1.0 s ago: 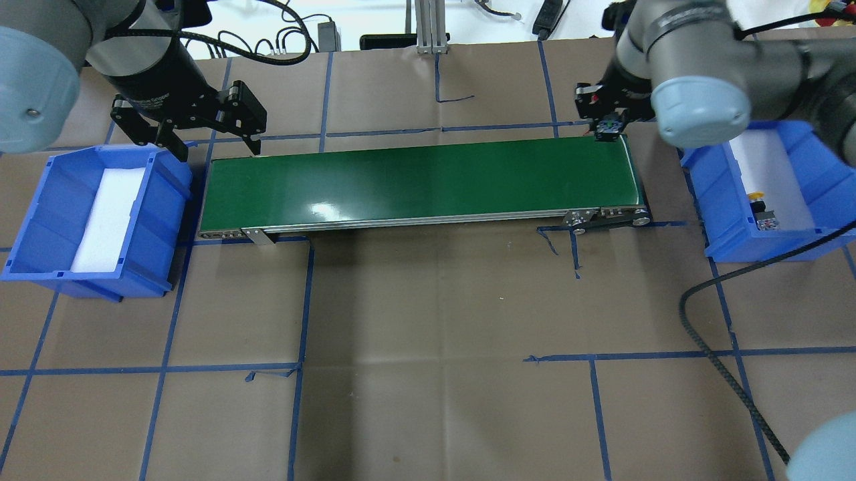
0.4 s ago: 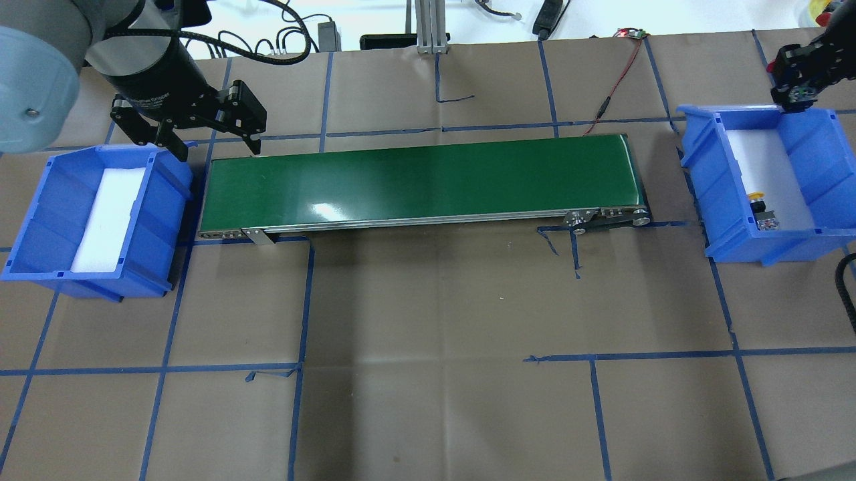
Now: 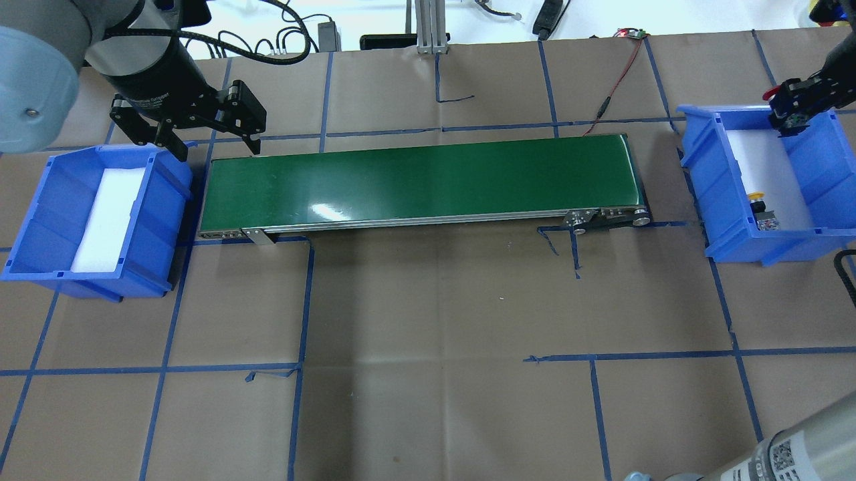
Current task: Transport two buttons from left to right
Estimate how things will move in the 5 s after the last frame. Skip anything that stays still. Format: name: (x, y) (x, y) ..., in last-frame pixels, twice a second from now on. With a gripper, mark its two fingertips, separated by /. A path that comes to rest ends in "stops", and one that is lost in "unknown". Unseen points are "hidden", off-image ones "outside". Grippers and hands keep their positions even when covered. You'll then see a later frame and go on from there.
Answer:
red-capped push button: (785, 112) (766, 141) (757, 161) stops
robot's right gripper: (777, 120)/(799, 118) (755, 149)/(776, 147) (749, 169)/(769, 168) (747, 171)/(767, 170) (740, 163)/(770, 162) (737, 154)/(781, 152) (772, 112)/(824, 107) (780, 88)/(842, 81) (669, 78)/(736, 76) (575, 123)/(645, 121) (573, 141)/(645, 139)

